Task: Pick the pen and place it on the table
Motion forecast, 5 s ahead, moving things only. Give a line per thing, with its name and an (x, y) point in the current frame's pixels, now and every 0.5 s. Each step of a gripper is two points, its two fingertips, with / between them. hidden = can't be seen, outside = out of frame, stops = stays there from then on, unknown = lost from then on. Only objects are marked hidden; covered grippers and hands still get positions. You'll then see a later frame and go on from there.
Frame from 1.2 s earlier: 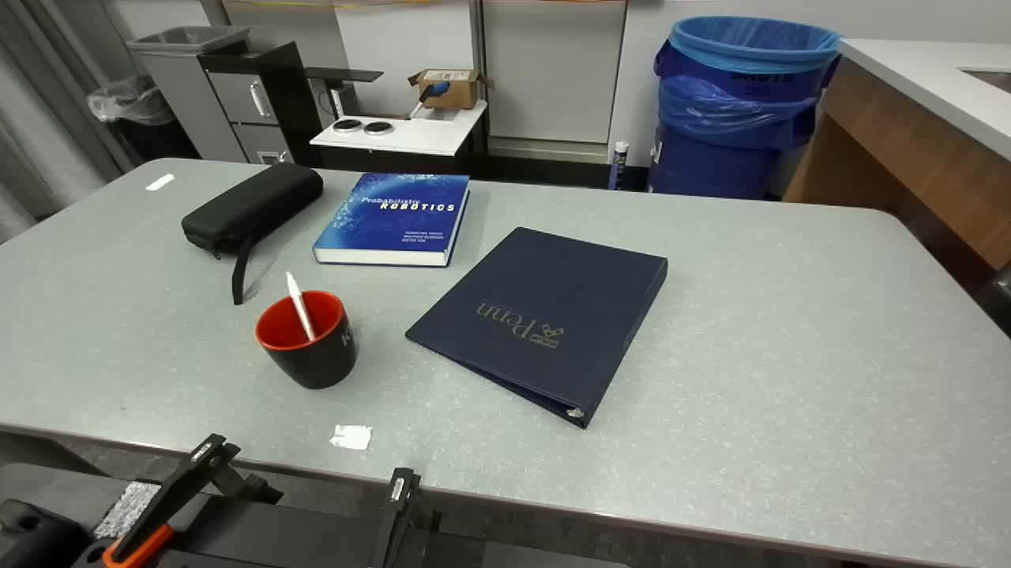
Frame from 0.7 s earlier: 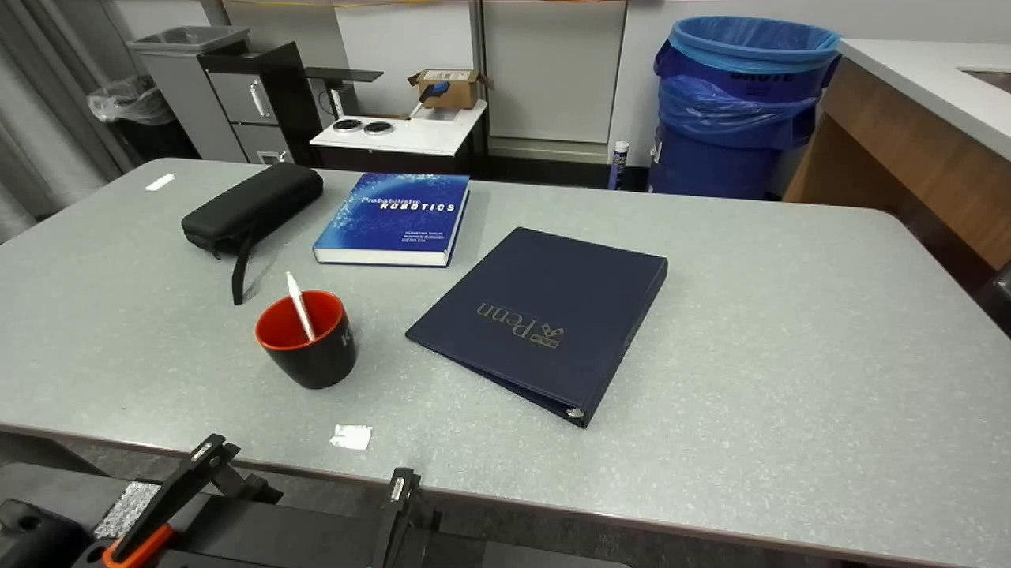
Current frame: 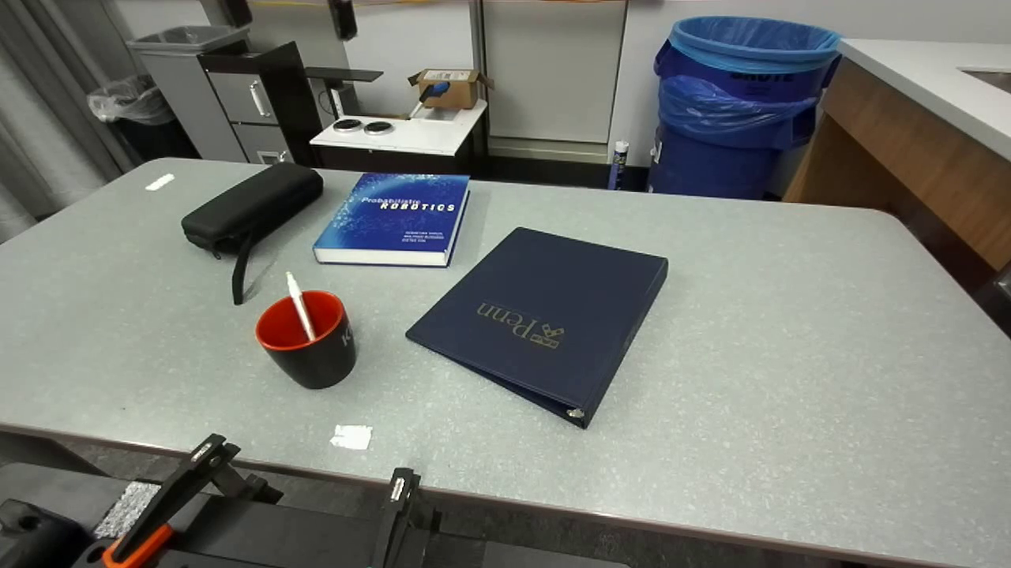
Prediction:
white pen: (306, 323) (306, 323) (306, 323) (306, 323) (306, 323) (306, 323) (306, 323) (307, 324) (310, 324) (311, 319) (295, 270)
gripper: (350, 32)/(251, 23) (330, 43)/(231, 35) (305, 118)/(211, 118) (315, 204)/(227, 216) (318, 210)/(231, 224) (323, 245)/(238, 261) (332, 268)/(251, 286) (336, 276)/(266, 290) (320, 285)/(295, 290) (315, 283)/(309, 284) (304, 230)/(299, 231)

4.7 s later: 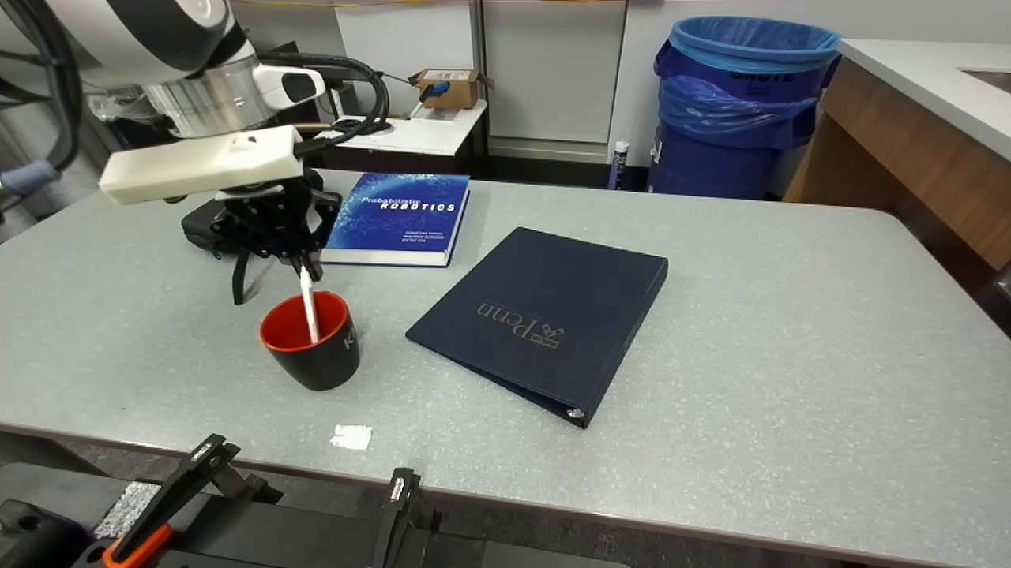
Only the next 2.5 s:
white pen: (311, 317) (287, 246) (269, 275) (252, 311) (249, 334) (244, 336)
gripper: (314, 277)/(310, 278) (296, 202)/(291, 203) (245, 189)/(240, 189) (257, 270)/(252, 270) (276, 295)/(256, 297) (281, 272)/(221, 279)

